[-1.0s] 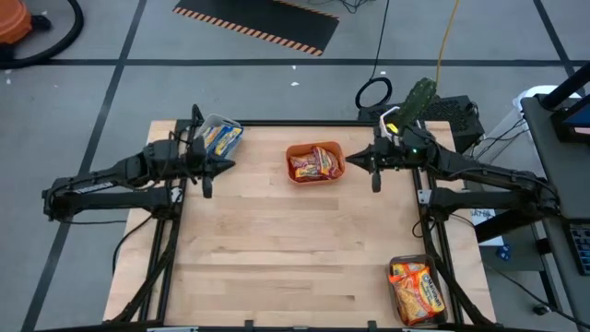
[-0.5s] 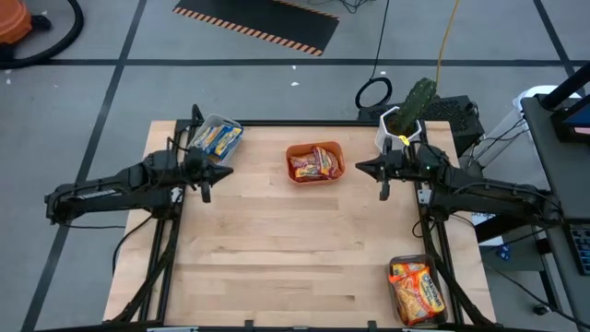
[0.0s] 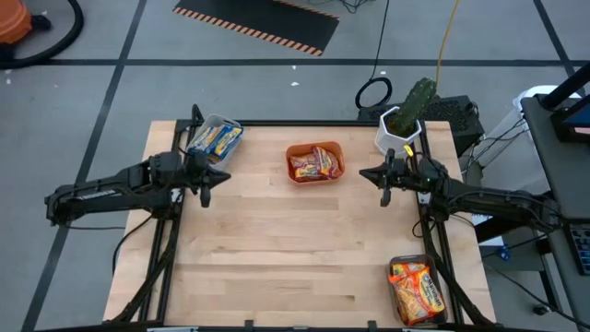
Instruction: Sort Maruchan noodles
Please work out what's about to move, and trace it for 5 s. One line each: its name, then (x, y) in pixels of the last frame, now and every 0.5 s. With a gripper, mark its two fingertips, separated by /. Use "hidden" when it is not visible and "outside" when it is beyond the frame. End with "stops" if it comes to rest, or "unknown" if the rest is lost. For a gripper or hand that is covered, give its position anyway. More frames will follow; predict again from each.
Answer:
robot's left gripper: (231, 176)/(231, 177) (231, 178)/(231, 179) (234, 177)/(234, 178) (229, 178)/(229, 178) (226, 179)/(226, 179) (226, 180)/(226, 180) (226, 180)/(226, 180) (226, 181)/(226, 181) (227, 182)/(227, 182) (232, 184)/(232, 184) (233, 191)/(233, 191)
robot's right gripper: (359, 171)/(359, 171) (361, 172)/(361, 172) (361, 172)/(361, 172) (362, 174)/(362, 174) (361, 184)/(361, 184) (366, 189)/(366, 189) (371, 188)/(371, 188) (371, 189)/(371, 189) (371, 184)/(371, 184) stops

